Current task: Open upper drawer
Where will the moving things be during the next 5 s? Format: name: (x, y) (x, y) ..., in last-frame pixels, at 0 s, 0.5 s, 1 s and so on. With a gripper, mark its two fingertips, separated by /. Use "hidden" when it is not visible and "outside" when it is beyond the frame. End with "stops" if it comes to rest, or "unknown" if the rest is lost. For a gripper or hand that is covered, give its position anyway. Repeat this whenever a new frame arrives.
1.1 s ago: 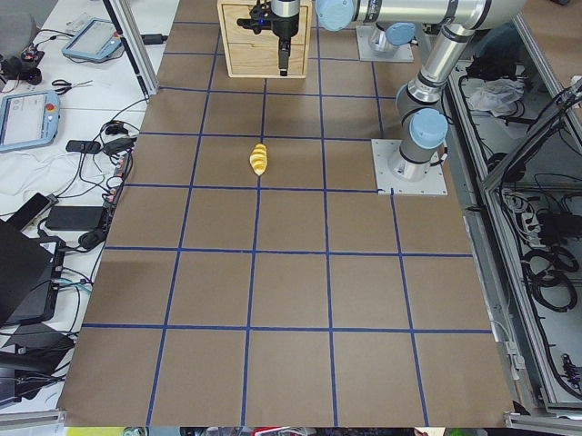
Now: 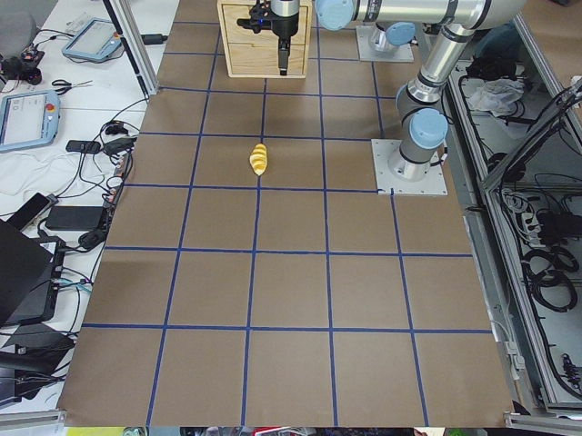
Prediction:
wooden drawer with black handle: (264, 24) (264, 24) (264, 24) (264, 24) (264, 24) (264, 24) (264, 24) (264, 34) (264, 45) stops
robot gripper: (283, 75)/(283, 70) (276, 66)/(276, 61) (270, 56)/(270, 51) (266, 50)/(266, 46) (263, 51)/(263, 46) (262, 55)/(262, 51) (260, 60)/(260, 56) (263, 71)/(263, 67) (266, 84)/(266, 79) (270, 79)/(270, 74) (274, 74)/(274, 69)

